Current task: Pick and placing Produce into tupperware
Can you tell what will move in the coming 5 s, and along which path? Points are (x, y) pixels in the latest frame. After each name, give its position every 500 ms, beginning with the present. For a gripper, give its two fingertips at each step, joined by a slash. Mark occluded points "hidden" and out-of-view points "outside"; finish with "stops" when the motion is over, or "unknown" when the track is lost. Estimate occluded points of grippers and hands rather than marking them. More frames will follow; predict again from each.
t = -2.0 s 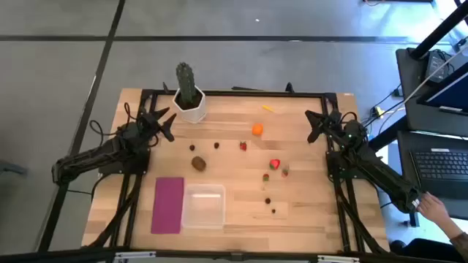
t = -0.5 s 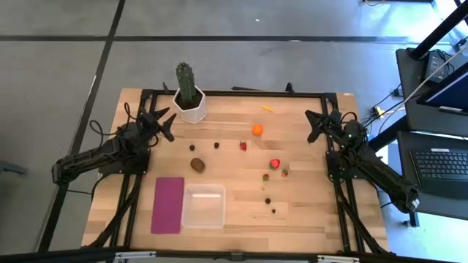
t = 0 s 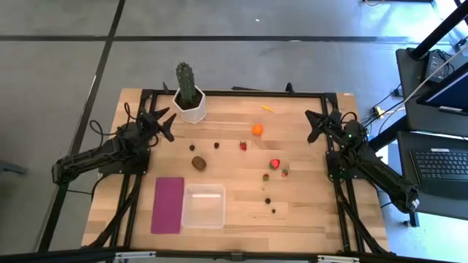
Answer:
robot's left gripper: (170, 109)/(175, 114) (170, 109)/(175, 114) (170, 109)/(175, 114) (170, 109)/(175, 114) (170, 109)/(175, 114) (172, 110)/(179, 117) (175, 114)/(181, 122) (186, 131)/(190, 140) (186, 138)/(190, 147) (188, 139)/(191, 149) (192, 142)/(193, 152)

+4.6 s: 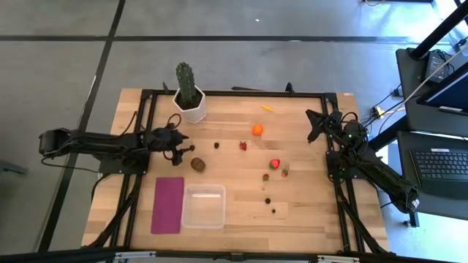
dark cherry: (192, 148) (192, 148) (192, 148) (192, 148) (192, 148) (192, 148) (193, 148) (197, 145) (206, 139) (210, 148) (209, 167)
robot's left gripper: (189, 139)/(191, 149) (192, 143)/(193, 153) (191, 145)/(192, 155) (190, 141)/(192, 151) (192, 142)/(194, 152) (193, 143)/(195, 153) (193, 145)/(195, 152) (194, 147)/(195, 151) (201, 139)/(202, 143) (215, 140)/(215, 145) (210, 183)/(209, 188)

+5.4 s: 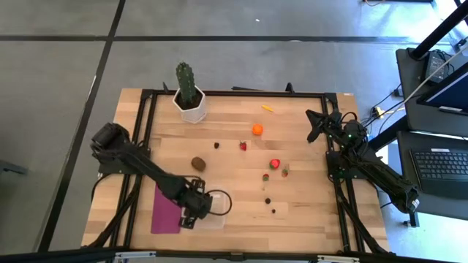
robot's left gripper: (201, 206)/(199, 212) (199, 206)/(198, 214) (199, 207)/(198, 213) (199, 208)/(198, 212) (199, 209)/(198, 212) (199, 210)/(198, 211) (199, 210)/(199, 210) (199, 210)/(199, 210) (199, 210)/(199, 210) (199, 208)/(199, 208) (215, 174)/(215, 175)

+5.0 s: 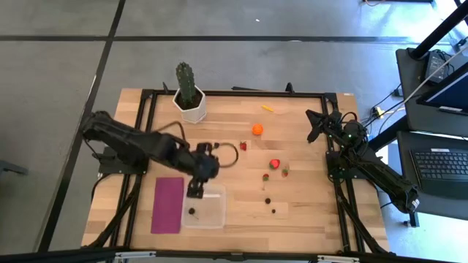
robot's left gripper: (215, 174)/(215, 175) (210, 145)/(209, 156) (210, 134)/(210, 145) (203, 132)/(202, 145) (204, 129)/(205, 142) (203, 138)/(200, 150) (205, 135)/(202, 148) (203, 134)/(201, 150) (204, 133)/(203, 152) (202, 145)/(199, 161) (204, 151)/(199, 166)

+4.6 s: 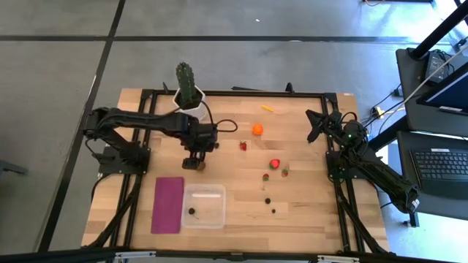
robot's left gripper: (202, 146)/(198, 162) (204, 152)/(198, 167) (201, 157)/(194, 171) (202, 157)/(196, 172) (201, 160)/(195, 174) (201, 160)/(196, 172) (201, 162)/(197, 171) (202, 151)/(198, 161) (213, 163)/(211, 175) (214, 182)/(211, 195) (213, 189)/(211, 201)

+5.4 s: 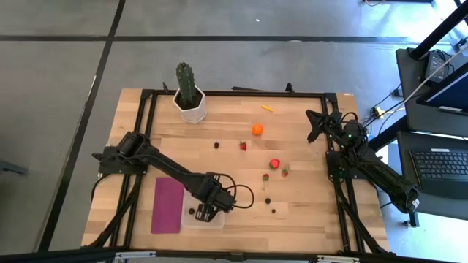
robot's left gripper: (212, 193)/(210, 205) (213, 193)/(210, 205) (213, 192)/(210, 206) (212, 182)/(209, 198) (223, 143)/(223, 158) (219, 124)/(226, 135) (212, 132)/(222, 141) (212, 140)/(221, 149) (211, 142)/(221, 150) (218, 141)/(227, 149) (214, 142)/(223, 150)

